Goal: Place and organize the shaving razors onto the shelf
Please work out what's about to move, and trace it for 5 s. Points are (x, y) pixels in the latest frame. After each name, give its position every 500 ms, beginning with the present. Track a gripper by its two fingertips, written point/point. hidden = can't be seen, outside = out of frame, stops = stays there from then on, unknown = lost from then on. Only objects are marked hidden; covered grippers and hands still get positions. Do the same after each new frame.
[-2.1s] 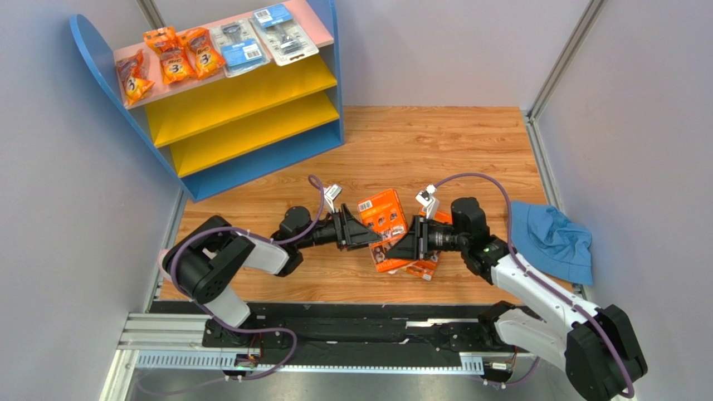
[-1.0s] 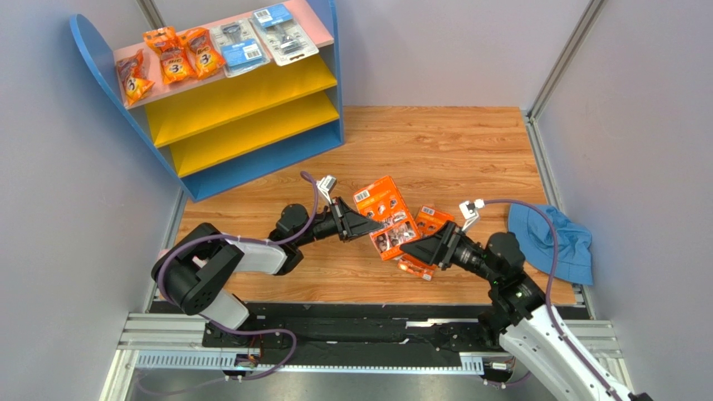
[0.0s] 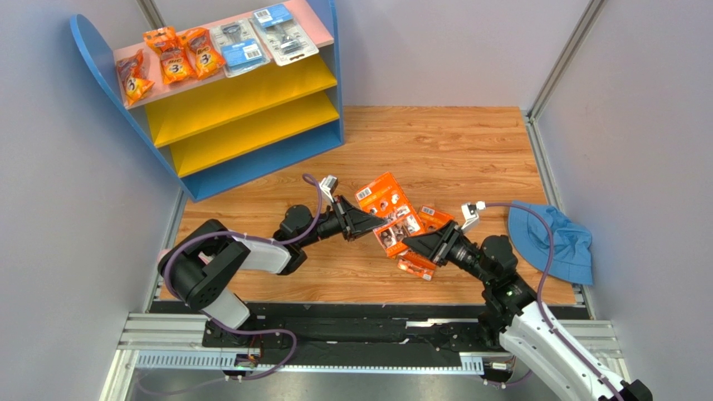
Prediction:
orange razor box: (391, 215) (391, 216) (388, 219) (368, 196) (328, 156) (302, 129) (288, 106) (288, 91) (298, 73) (304, 69) (307, 66)
robot's left gripper: (385, 221)/(385, 221) (374, 227)/(380, 220) (302, 229)/(327, 224) (279, 263)/(307, 258) (284, 270)/(311, 265) (285, 270)/(312, 265) stops
robot's right gripper: (403, 240)/(404, 242) (404, 242)/(406, 243) (402, 246)/(405, 248) (383, 218)/(386, 219) (347, 173)/(350, 175) (322, 145)/(324, 148) (307, 119)/(309, 122) (306, 109)/(307, 114) (314, 86)/(315, 91) (317, 86)/(318, 92) (319, 80)/(321, 90)

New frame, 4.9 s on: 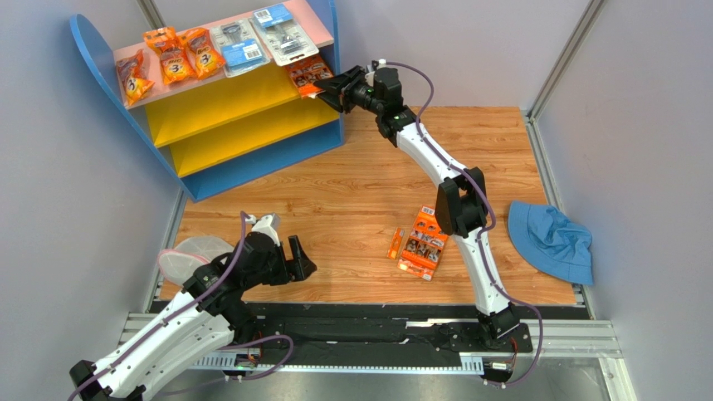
orange razor box: (426, 242) (426, 242) (426, 242) (426, 242) (426, 242) (426, 242) (426, 242) (414, 239) (409, 231) (407, 224) (404, 236)
robot's left gripper: (290, 271)/(315, 267) (291, 271)/(315, 267) (291, 271)/(316, 267) (293, 271)/(318, 268) (301, 268)/(325, 266) (347, 240)/(369, 239) (390, 225)/(410, 223) (391, 234)/(412, 231) (390, 235)/(409, 230) (391, 238)/(409, 231) (391, 254)/(408, 246)
robot's right gripper: (319, 82)/(320, 90) (323, 77)/(325, 90) (330, 96)/(333, 114) (363, 135)/(370, 148) (427, 197)/(440, 210) (445, 234)/(460, 249) (438, 239)/(449, 251) (425, 235)/(435, 246) (414, 229)/(423, 240) (413, 212)/(420, 221) (409, 222)/(416, 230)

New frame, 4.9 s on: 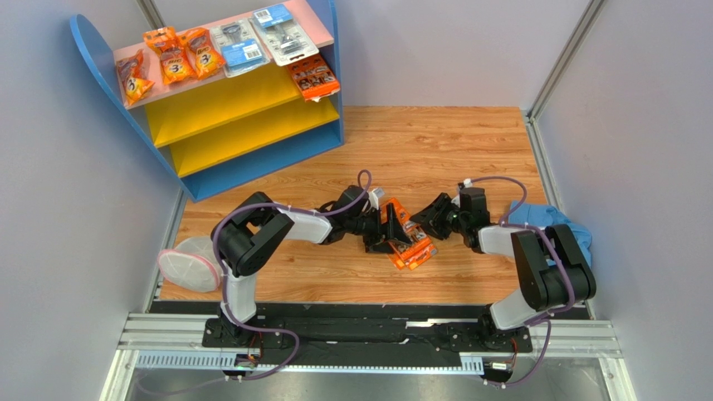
orange razor box: (405, 233) (397, 247) (391, 265) (387, 270) (387, 271) (387, 271) (386, 264) (385, 265) (381, 244) (382, 223) (380, 215)
robot's left gripper: (394, 252)/(411, 244) (381, 264)/(398, 256) (379, 285)/(398, 278) (366, 267)/(386, 258) (350, 256)/(372, 252) (345, 274)/(364, 269) (383, 259)/(398, 252) (392, 260)/(396, 258) (385, 243)/(389, 241) (384, 218)/(388, 215) (385, 212)/(388, 209)
robot's right gripper: (410, 217)/(417, 225) (403, 237)/(411, 244) (393, 249)/(402, 254) (395, 268)/(404, 273) (394, 268)/(404, 274) (395, 270)/(405, 276) (390, 269)/(399, 275) (391, 266)/(400, 272) (394, 248)/(408, 259) (396, 234)/(400, 248) (389, 227)/(390, 237)

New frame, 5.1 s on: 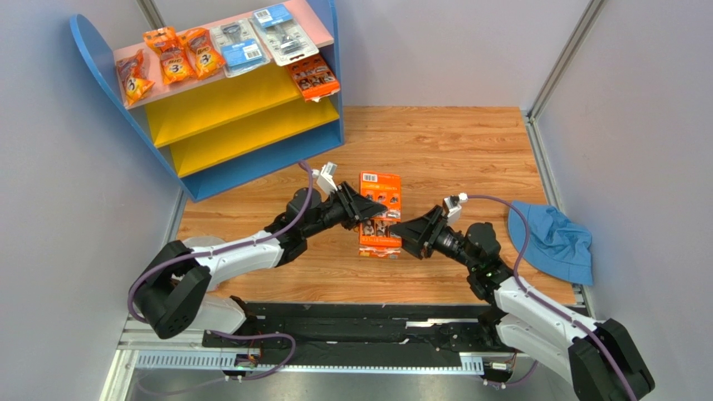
orange razor box: (380, 214) (383, 201) (390, 199) (392, 208) (395, 214) (393, 212) (385, 206) (343, 175) (302, 131) (277, 114) (269, 100)
robot's left gripper: (383, 210)/(386, 207) (385, 194)/(387, 191) (395, 194)/(396, 191) (396, 202)/(398, 199) (385, 215)/(392, 210) (366, 220)/(377, 216) (342, 238)/(354, 233) (323, 237)/(335, 231) (321, 243)/(333, 236) (319, 247)/(331, 240) (316, 251)/(328, 244)
robot's right gripper: (389, 226)/(390, 236) (394, 228)/(390, 240) (388, 227)/(386, 236) (388, 228)/(388, 230) (401, 229)/(401, 232) (406, 228)/(407, 232) (386, 227)/(389, 230) (352, 192)/(354, 194) (310, 146)/(312, 149) (284, 121)/(285, 126) (277, 111)/(278, 116)

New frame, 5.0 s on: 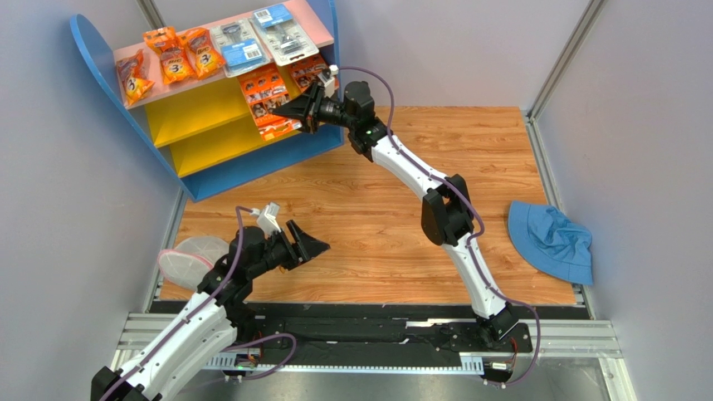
orange razor box: (269, 99) (269, 96) (276, 105) (283, 110) (284, 110) (284, 109) (284, 106) (281, 96) (276, 82) stops
robot's left gripper: (316, 251)/(328, 245) (315, 255)/(327, 249) (314, 258)/(326, 252) (313, 256)/(323, 251) (307, 193)/(317, 190) (309, 167)/(313, 165) (302, 144)/(307, 142) (296, 134)/(301, 132) (287, 113)/(292, 111) (289, 112)/(294, 109) (292, 130)/(296, 129)
robot's right gripper: (277, 109)/(278, 114) (277, 104)/(280, 115) (280, 103)/(285, 116) (285, 109)/(291, 123) (286, 110)/(292, 124) (285, 107)/(292, 122) (286, 107)/(293, 122) (292, 107)/(298, 122) (297, 115)/(305, 130) (307, 123)/(315, 137) (319, 144)/(329, 156)

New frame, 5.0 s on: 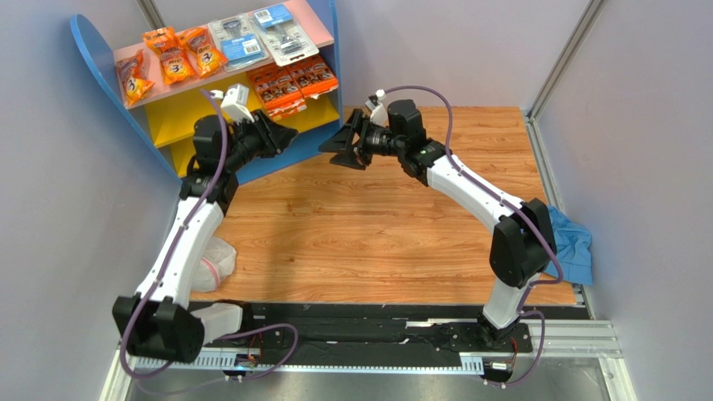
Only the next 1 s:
robot's left gripper: (292, 132)/(297, 131) (288, 198)/(306, 196) (288, 217)/(308, 216)
robot's right gripper: (320, 147)/(330, 158) (359, 204)/(381, 209) (395, 235)/(423, 239)

